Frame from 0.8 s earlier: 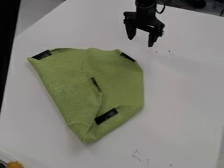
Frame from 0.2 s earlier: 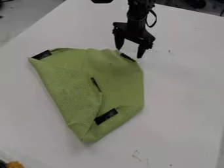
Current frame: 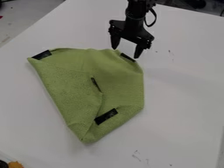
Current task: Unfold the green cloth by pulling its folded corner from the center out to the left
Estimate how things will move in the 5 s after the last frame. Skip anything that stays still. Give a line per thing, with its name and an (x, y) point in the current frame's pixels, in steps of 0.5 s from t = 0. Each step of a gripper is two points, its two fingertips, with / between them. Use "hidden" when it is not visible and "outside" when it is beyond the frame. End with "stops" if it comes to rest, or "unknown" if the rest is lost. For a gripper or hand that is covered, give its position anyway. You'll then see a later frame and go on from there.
black robot gripper: (114, 49)/(135, 59) (100, 67)/(123, 74) (90, 79)/(114, 84) (88, 82)/(109, 85) (95, 83)/(100, 83) (95, 82)/(99, 82) (86, 79)/(95, 79) (77, 75)/(92, 76) (75, 75)/(90, 76) (82, 79)/(93, 79) (90, 83)/(96, 83)

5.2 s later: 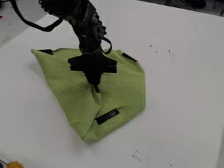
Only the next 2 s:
green cloth: (93, 87) (89, 91) (84, 95) (80, 96) (74, 98)
black robot gripper: (93, 84)/(97, 85) (65, 93)/(69, 93) (39, 105)/(43, 105) (23, 115)/(27, 114) (0, 116)/(14, 115)

